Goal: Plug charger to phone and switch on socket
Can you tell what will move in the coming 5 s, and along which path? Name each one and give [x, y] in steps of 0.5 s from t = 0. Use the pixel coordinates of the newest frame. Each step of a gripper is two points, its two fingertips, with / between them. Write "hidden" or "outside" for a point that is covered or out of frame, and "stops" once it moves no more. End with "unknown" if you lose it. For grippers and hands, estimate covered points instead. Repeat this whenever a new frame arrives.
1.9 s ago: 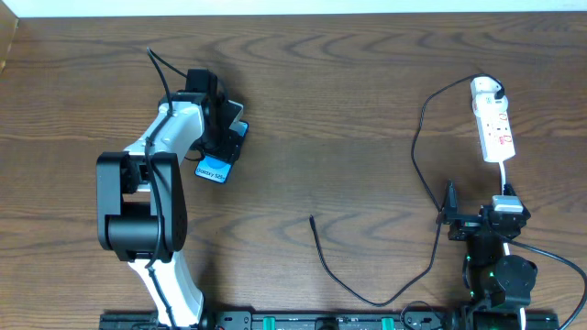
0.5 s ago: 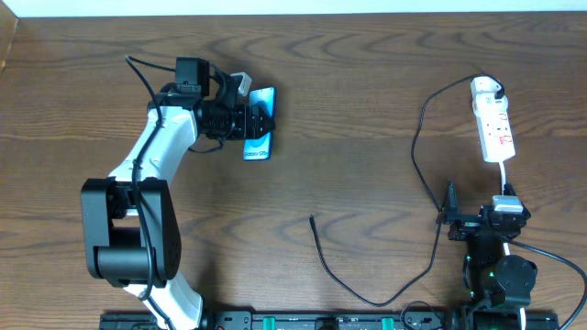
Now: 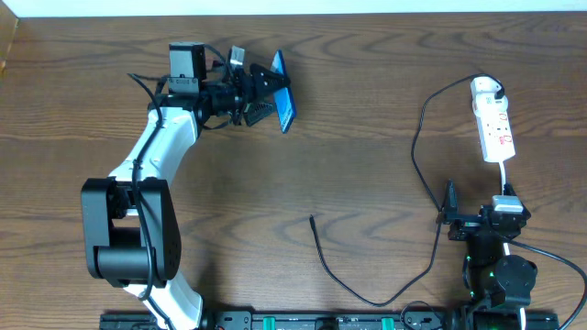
blue Galaxy smartphone: [283, 91] [285, 91] [286, 91] [287, 91] [287, 91] [287, 91] [287, 91] [287, 91] [278, 83] [269, 76] [256, 70]
robot's left gripper: [279, 102]/[289, 82] [285, 105]/[286, 72] [288, 109]/[285, 74] [289, 109]/[286, 74] [289, 109]/[286, 74] [289, 109]/[286, 74] [289, 109]/[286, 74] [289, 109]/[286, 74] [288, 102]/[286, 67] [273, 88]/[272, 57] [254, 81]/[256, 52]

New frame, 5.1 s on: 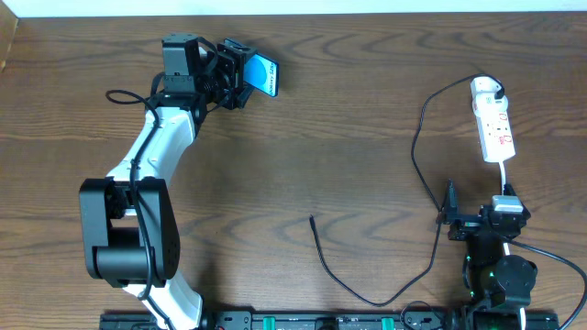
blue Galaxy smartphone: [253, 70] [252, 70] [252, 70] [252, 70] [252, 70] [253, 71] [274, 75] [283, 76] [292, 75] [301, 73] [309, 71]
robot's left gripper: [252, 81]/[255, 51] [251, 80]/[253, 51] [251, 80]/[253, 51] [251, 80]/[253, 51] [251, 81]/[253, 52] [252, 82]/[255, 53] [272, 87]/[277, 58] [278, 87]/[284, 58] [290, 89]/[296, 60] [300, 88]/[306, 59] [309, 87]/[316, 59]
robot's right gripper: [451, 181]/[502, 184] [449, 181]/[500, 182] [462, 169]/[517, 171] [439, 107]/[489, 94] [411, 72]/[444, 52] [379, 63]/[405, 62] [295, 82]/[321, 71] [291, 84]/[318, 75] [292, 83]/[319, 75] [293, 85]/[320, 78] [298, 83]/[316, 79]

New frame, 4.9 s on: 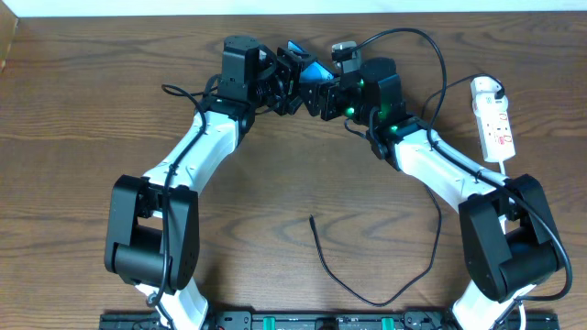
blue Galaxy smartphone: [308, 71] [316, 76] [342, 62] [334, 58] [311, 69] [306, 67] [305, 64] [305, 67] [287, 63] [262, 63] [251, 69]
robot's left gripper: [309, 87]/[316, 58] [309, 87]/[316, 58] [298, 79]/[304, 43] [290, 74]/[295, 43] [288, 69]/[292, 43] [299, 67]/[303, 46] [297, 59]/[297, 47] [296, 53]/[296, 51] [290, 53]/[290, 52] [246, 51]/[246, 50] [250, 54]/[250, 53]
robot's right gripper: [296, 84]/[318, 78] [311, 79]/[311, 79] [338, 63]/[338, 63] [339, 61]/[339, 62] [305, 67]/[305, 67] [305, 64]/[305, 65] [306, 64]/[306, 64] [304, 65]/[304, 65] [305, 43]/[301, 83] [325, 51]/[330, 66] [296, 116]/[317, 129]

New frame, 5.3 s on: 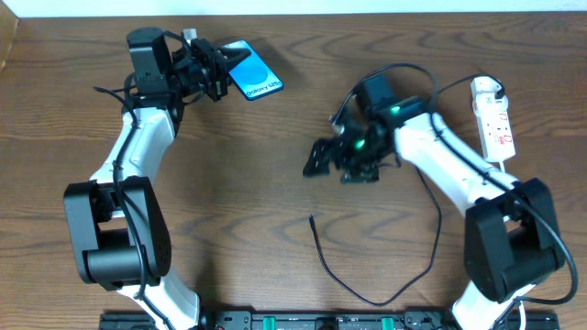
black charger cable: [412, 200] [412, 200] [412, 200] [412, 200] [412, 200] [412, 200] [410, 193] [406, 178] stops
robot's left gripper: [248, 54]/[248, 53] [249, 61]/[249, 59] [247, 48]/[247, 47] [246, 42]/[246, 41] stops
robot's right gripper: [305, 181]/[340, 186] [315, 223]/[355, 211] [318, 253]/[356, 241] [297, 239]/[336, 225] [294, 237]/[317, 228] [304, 238]/[312, 235] [313, 218]/[313, 218] [338, 153]/[339, 153] [330, 158]/[368, 159] [330, 148]/[349, 154] [331, 154]/[345, 158]

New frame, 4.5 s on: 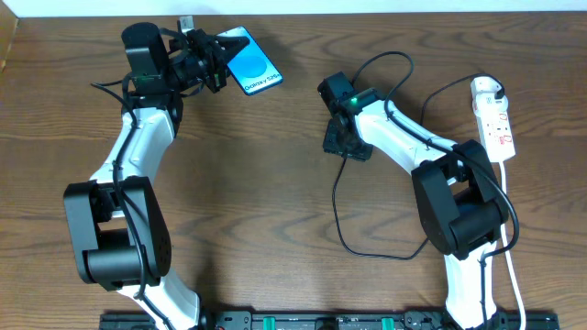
blue Galaxy smartphone: [249, 60] [249, 60] [248, 60] [248, 58] [247, 55] [246, 51] [245, 49] stops
black charger cable: [406, 176] [406, 177] [401, 172] [392, 161] [386, 159] [380, 156] [375, 153] [372, 152] stops
robot's left gripper: [248, 43]/[247, 41] [248, 43]/[247, 41] [248, 43]/[247, 41] [247, 40]/[247, 39] [247, 40]/[247, 39] [250, 41]/[250, 40] [250, 23]/[250, 22] stops
robot's right gripper: [330, 148]/[349, 154] [330, 154]/[344, 159] [322, 150]/[322, 150] [317, 116]/[317, 116] [297, 109]/[297, 109] [280, 116]/[280, 116] [278, 117]/[278, 117] [271, 116]/[271, 116] [271, 114]/[271, 114] [270, 108]/[270, 108] [270, 107]/[270, 107]

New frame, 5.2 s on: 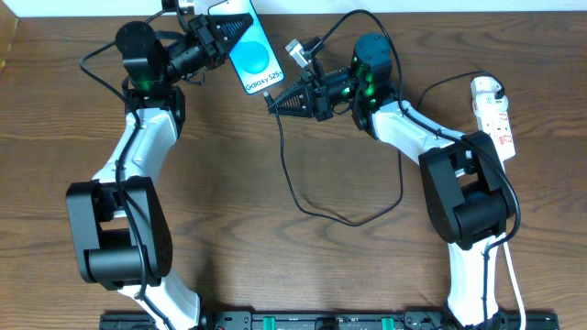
robot's left gripper: [251, 20]/[251, 19] [252, 21]/[252, 21] [252, 22]/[252, 22] [253, 23]/[253, 23] [253, 23]/[253, 23] [254, 22]/[255, 22] [257, 23]/[257, 22] [258, 24]/[258, 24] [259, 26]/[259, 26] [260, 28]/[260, 28] [256, 35]/[256, 35]
robot's right gripper: [270, 107]/[270, 107] [269, 106]/[269, 106] [270, 105]/[270, 105] [271, 105]/[271, 105] [272, 104]/[272, 104] [272, 103]/[272, 103] [270, 104]/[270, 104] [270, 103]/[270, 103] [269, 103]/[269, 103] [268, 105]/[267, 105] [274, 98]/[267, 88]

